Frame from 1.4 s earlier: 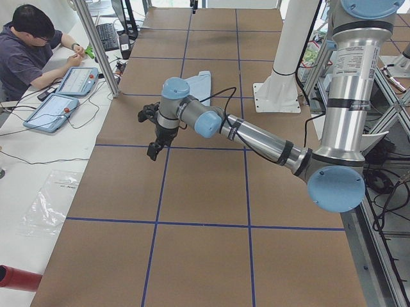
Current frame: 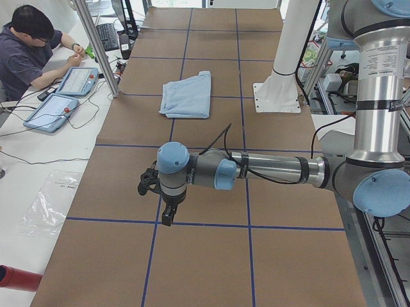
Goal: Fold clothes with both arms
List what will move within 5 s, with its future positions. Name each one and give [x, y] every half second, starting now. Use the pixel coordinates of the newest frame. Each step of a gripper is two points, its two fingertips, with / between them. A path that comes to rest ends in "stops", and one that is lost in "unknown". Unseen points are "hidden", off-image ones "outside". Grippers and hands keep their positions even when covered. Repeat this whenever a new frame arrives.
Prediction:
robot's left gripper: [171, 222]/[179, 200] [180, 225]/[187, 203] [181, 226]/[187, 203] [182, 228]/[188, 205] stops

